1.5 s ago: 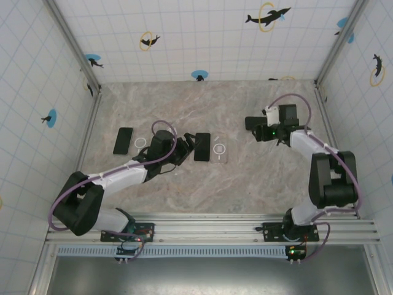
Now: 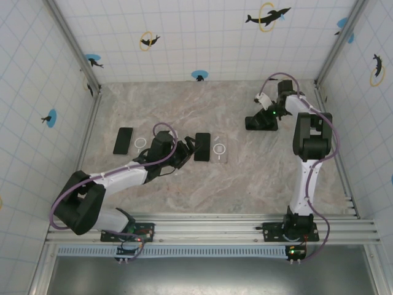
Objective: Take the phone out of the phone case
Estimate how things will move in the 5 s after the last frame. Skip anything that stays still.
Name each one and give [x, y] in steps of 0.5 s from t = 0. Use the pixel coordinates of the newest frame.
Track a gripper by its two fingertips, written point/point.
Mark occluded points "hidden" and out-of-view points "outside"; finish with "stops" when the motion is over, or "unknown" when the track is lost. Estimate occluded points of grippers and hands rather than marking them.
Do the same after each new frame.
blue-edged phone with black screen: [261, 124] [260, 127] [258, 130] [257, 132] [257, 132] [258, 134] [260, 135] [252, 132] [243, 133] [239, 135] [239, 136]
black phone case: [261, 124] [260, 127] [258, 130] [257, 132] [257, 132] [258, 134] [260, 135] [252, 132] [243, 133] [239, 135] [239, 136]
robot's left gripper: [190, 156]/[201, 143] [191, 156]/[202, 144] [192, 157]/[203, 145] [193, 156]/[204, 144] [193, 156]/[204, 144] [196, 155]/[207, 143] [202, 149]/[214, 139] [213, 142]/[225, 135] [224, 134]/[231, 129] [231, 130]/[235, 127] [233, 131]/[234, 130]
robot's right gripper: [250, 123]/[261, 113] [250, 126]/[260, 116] [252, 131]/[262, 121] [249, 138]/[260, 127] [250, 138]/[260, 127] [252, 138]/[260, 128] [253, 138]/[263, 130] [246, 133]/[256, 127] [236, 137]/[245, 130] [233, 137]/[242, 129] [232, 139]/[242, 131]

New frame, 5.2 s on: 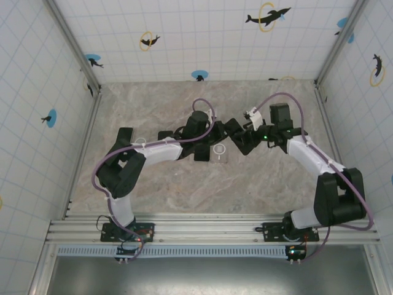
blue-edged phone with black screen: [239, 136] [235, 128] [230, 120] [228, 115] [227, 113] [226, 112] [225, 110] [225, 109] [223, 108] [223, 109] [224, 116]
black phone case: [239, 136] [235, 128] [230, 120] [228, 115] [227, 113] [226, 112] [225, 110] [225, 109] [223, 108] [223, 109] [224, 117]
robot's left gripper: [233, 130]/[234, 130] [221, 116]/[222, 116] [219, 115]/[220, 114] [219, 111]/[220, 110] [218, 110]/[218, 109] [218, 110]/[218, 109] [214, 106]/[215, 105] [215, 106]/[215, 105] [214, 105]/[214, 104] [214, 106]/[214, 105] [216, 110]/[216, 109]
robot's right gripper: [231, 138]/[243, 127] [238, 138]/[249, 135] [237, 135]/[240, 136] [238, 130]/[239, 131] [235, 131]/[236, 131] [233, 132]/[234, 132] [235, 128]/[235, 128] [233, 125]/[233, 126] [232, 125]/[232, 125] [231, 127]/[232, 127] [232, 136]/[235, 134]

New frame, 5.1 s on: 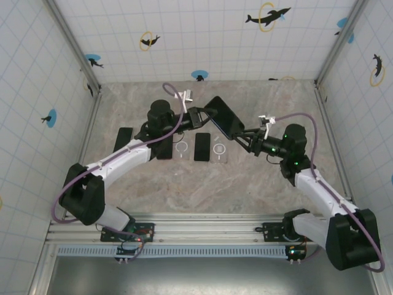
blue-edged phone with black screen: [224, 118] [216, 128] [213, 135] [211, 140] [211, 139] [213, 144] [212, 141] [212, 140] stops
black phone case: [224, 118] [216, 128] [213, 135] [211, 140] [211, 139] [213, 144] [212, 141] [212, 140] stops
robot's left gripper: [216, 113]/[217, 112] [210, 122]/[211, 122] [207, 132]/[207, 133] [207, 134]/[207, 135] [207, 132]/[208, 134] [209, 136]/[209, 137] [208, 134]/[209, 135] [208, 130]/[208, 131] stops
robot's right gripper: [233, 136]/[236, 133] [231, 148]/[235, 139] [223, 158]/[224, 151] [221, 160]/[222, 155] [221, 158]/[222, 155] [220, 148]/[221, 146] [221, 146]/[222, 139] [224, 159]/[225, 151] [223, 158]/[223, 153] stops

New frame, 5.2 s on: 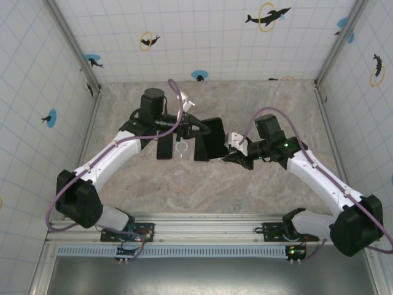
blue-edged phone with black screen: [214, 138] [214, 135] [214, 134] [219, 150] [215, 142] [214, 139] [214, 138] [214, 138] [213, 137] [214, 142] [216, 141]
black phone case: [214, 138] [214, 135] [214, 134] [219, 150] [215, 142] [214, 139] [214, 138] [214, 138] [213, 137] [215, 142] [217, 141]
robot's left gripper: [211, 131]/[211, 132] [212, 129]/[212, 131] [212, 128]/[212, 129] [218, 144]/[218, 145] [212, 132]/[212, 132] [212, 129]/[211, 130] [211, 129]/[211, 130] [211, 128]/[211, 129] [211, 129]/[210, 129] [213, 135]/[213, 136] [214, 132]/[214, 133]
robot's right gripper: [223, 159]/[223, 156] [223, 154]/[223, 151] [222, 152]/[223, 149] [220, 136]/[221, 133] [230, 142]/[233, 131] [226, 159]/[227, 151] [224, 160]/[224, 156] [222, 159]/[222, 155] [221, 159]/[221, 157] [222, 145]/[222, 143] [222, 148]/[223, 142]

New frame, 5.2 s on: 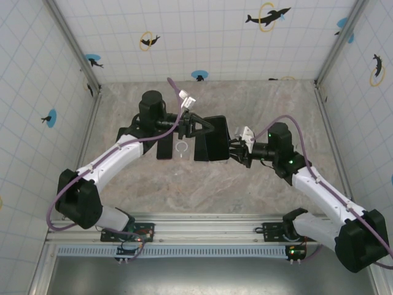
blue-edged phone with black screen: [217, 138] [217, 135] [218, 131] [218, 128] [218, 131] [221, 130] [223, 128] stops
black phone case: [217, 138] [218, 135] [218, 131] [218, 129] [218, 131] [221, 131] stops
robot's left gripper: [214, 129]/[214, 130] [214, 128]/[214, 128] [213, 122]/[213, 122] [212, 117]/[212, 117] [210, 118]/[211, 115] [207, 128]/[209, 122] [219, 143]/[220, 136] [224, 149]/[225, 141] [224, 145]/[225, 138] [222, 141]/[222, 135] [223, 138]/[223, 137]
robot's right gripper: [221, 151]/[224, 144] [223, 144]/[225, 138] [226, 141]/[228, 139] [226, 137]/[226, 137] [226, 138]/[226, 138] [231, 134]/[231, 134] stops

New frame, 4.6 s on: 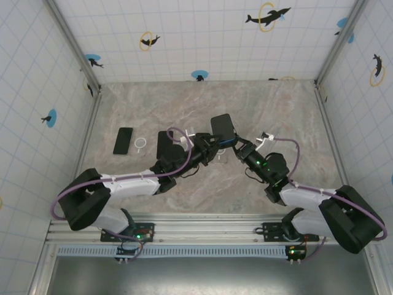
blue-edged phone with black screen: [224, 130] [224, 128] [225, 126] [231, 122] [238, 123] [239, 132] [243, 147] [246, 148] [246, 149] stops
black phone case: [224, 132] [224, 130] [225, 128] [229, 125] [241, 124] [261, 125] [271, 132] [273, 137] [273, 140] [272, 143] [271, 146]
robot's left gripper: [222, 140]/[222, 136] [224, 138]/[224, 137] [226, 138]/[226, 137] [232, 133]/[232, 132] [239, 132]/[239, 131] [238, 144]/[238, 144] [241, 157]/[242, 157] [244, 158]/[245, 158] [244, 159]/[246, 156] [241, 161]/[246, 156] [238, 162]/[245, 158]
robot's right gripper: [229, 135]/[229, 136] [230, 135]/[230, 135] [232, 135]/[232, 136] [234, 132]/[235, 132] [242, 132]/[242, 132] [264, 132]/[265, 132] [276, 141]/[276, 141] [278, 144]/[278, 144] [277, 147]/[277, 147] [276, 150]/[276, 150] [275, 152]/[275, 152]

